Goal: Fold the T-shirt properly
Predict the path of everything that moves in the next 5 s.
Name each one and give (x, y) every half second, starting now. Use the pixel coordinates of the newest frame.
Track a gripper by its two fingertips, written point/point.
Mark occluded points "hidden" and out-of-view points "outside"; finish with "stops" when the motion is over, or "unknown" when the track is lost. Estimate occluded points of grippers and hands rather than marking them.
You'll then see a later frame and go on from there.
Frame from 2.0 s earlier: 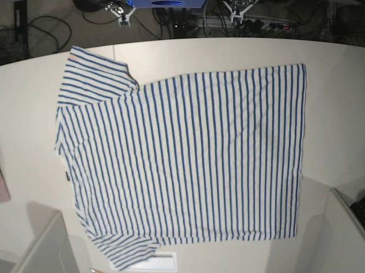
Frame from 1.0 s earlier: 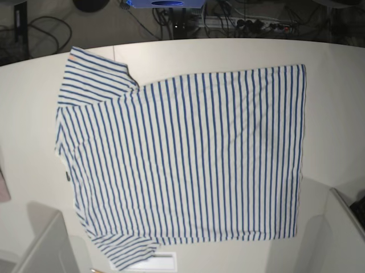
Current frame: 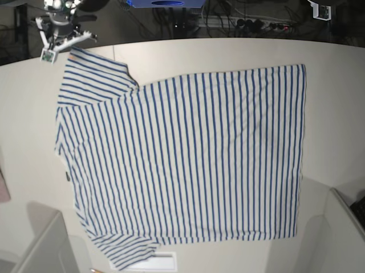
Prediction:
blue and white striped T-shirt: (181, 157) (181, 157) (181, 157) (181, 157) (181, 157) (182, 158) (182, 158) (182, 158) (183, 146) (180, 139) (179, 139)
robot's left gripper: (306, 23)/(306, 23) (331, 48)/(326, 49) (349, 74)/(336, 78) (349, 70)/(333, 72) (341, 61)/(328, 66) (323, 62)/(311, 67) (301, 75)/(290, 79) (290, 83)/(290, 83) (294, 70)/(294, 70) (299, 72)/(298, 72) (301, 82)/(300, 82)
robot's right gripper: (60, 51)/(60, 51) (37, 99)/(20, 94) (51, 99)/(36, 90) (70, 98)/(58, 89) (82, 98)/(71, 91) (79, 89)/(78, 88) (79, 89)/(79, 88) (79, 89)/(79, 88) (75, 74)/(75, 74) (63, 70)/(63, 70) (69, 87)/(68, 87)

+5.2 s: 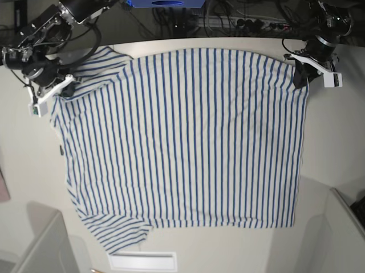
blue and white striped T-shirt: (179, 140) (179, 148) (180, 155) (181, 160) (182, 164) (180, 168) stops
robot's left gripper: (297, 86)/(297, 86) (300, 102)/(299, 102) (305, 105)/(305, 105) (301, 109)/(301, 109) (304, 118)/(303, 118) (307, 126)/(306, 126) (309, 134)/(308, 134) (301, 140)/(300, 140) (301, 137)/(300, 137) (316, 145)/(294, 152) (334, 101)/(313, 108)
robot's right gripper: (68, 97)/(68, 97) (67, 112)/(66, 112) (78, 129)/(78, 129) (82, 141)/(81, 140) (75, 153)/(74, 152) (84, 163)/(84, 163) (79, 164)/(78, 164) (82, 167)/(82, 167) (83, 165)/(83, 164) (61, 161)/(55, 154) (53, 142)/(48, 134)

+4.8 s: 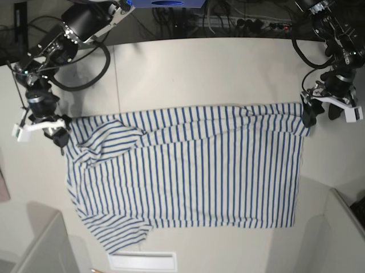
blue and white striped T-shirt: (179, 169) (179, 169) (179, 169) (179, 169) (179, 169) (179, 169) (179, 169) (180, 168) (181, 174) (180, 178) (181, 154)
robot's left gripper: (330, 122)/(309, 128) (330, 87)/(311, 95) (326, 86)/(307, 93) (319, 90)/(308, 95) (315, 99)/(305, 106) (306, 106)/(297, 113) (302, 107)/(299, 109) (300, 107)/(300, 108) (314, 124)/(314, 125) (325, 159)/(324, 159) (316, 104)/(315, 105)
robot's right gripper: (57, 150)/(50, 143) (54, 123)/(53, 114) (60, 126)/(62, 113) (60, 133)/(60, 120) (59, 133)/(60, 120) (60, 134)/(60, 121) (60, 134)/(60, 122) (61, 126)/(61, 125) (54, 142)/(54, 141) (51, 163)/(51, 161) (54, 109)/(54, 108)

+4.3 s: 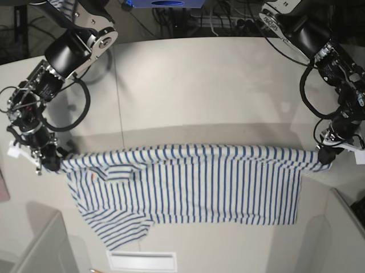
blue and white striped T-shirt: (180, 188) (181, 164) (181, 140) (181, 120) (182, 116) stops
robot's left gripper: (323, 160)/(322, 160) (318, 115)/(317, 116) (315, 81)/(314, 81) (313, 57)/(312, 57) (313, 57)/(312, 57) (321, 55)/(320, 56) (353, 46)/(336, 57) (337, 99)/(337, 99) (331, 104)/(331, 104) (357, 94)/(355, 95) (359, 90)/(352, 93)
robot's right gripper: (50, 167)/(51, 165) (53, 126)/(53, 124) (50, 94)/(50, 93) (51, 74)/(51, 73) (51, 71)/(50, 70) (57, 68)/(56, 62) (38, 85)/(36, 70) (49, 160)/(43, 147) (62, 188)/(54, 177) (79, 186)/(65, 174) (96, 187)/(80, 179)

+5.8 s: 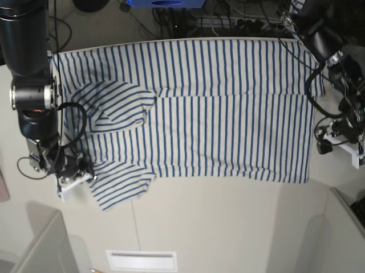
blue and white striped T-shirt: (184, 114) (184, 114) (184, 114) (183, 113) (183, 112) (184, 111) (185, 109) (185, 105) (186, 99) (187, 93) (188, 89)
robot's left gripper: (351, 136)/(323, 145) (335, 166)/(313, 179) (317, 171)/(294, 181) (304, 178)/(280, 187) (294, 177)/(292, 177) (299, 180)/(298, 180) (304, 171)/(303, 171) (318, 159)/(317, 160) (318, 151)/(317, 151) (320, 128)/(318, 128) (325, 115)/(323, 115)
robot's right gripper: (89, 179)/(88, 179) (87, 179)/(86, 179) (87, 179)/(86, 179) (86, 179)/(85, 179) (83, 180)/(83, 179) (85, 186)/(85, 185) (83, 182)/(82, 182) (79, 181)/(79, 180) (65, 168)/(65, 168) (66, 152)/(66, 152) (71, 141)/(71, 140)

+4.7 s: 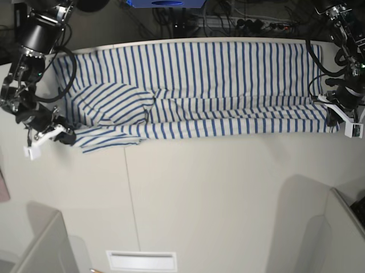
blue and white striped T-shirt: (189, 92) (188, 87) (186, 84) (186, 81) (186, 79) (186, 79) (186, 80) (186, 80) (186, 82) (184, 99) (183, 114)
robot's left gripper: (328, 125)/(327, 125) (324, 112)/(323, 112) (321, 98)/(320, 98) (321, 92)/(320, 91) (321, 89)/(319, 89) (314, 85)/(313, 84) (315, 84)/(309, 82) (333, 98)/(316, 98) (314, 83)/(314, 83) (306, 98)/(306, 98) (306, 128)/(306, 128)
robot's right gripper: (69, 145)/(68, 145) (66, 137)/(65, 137) (62, 119)/(61, 118) (66, 101)/(66, 101) (70, 89)/(69, 89) (65, 99)/(64, 99) (64, 99)/(55, 95) (81, 107)/(73, 106) (75, 101)/(75, 101) (74, 118)/(74, 118) (70, 137)/(70, 137)

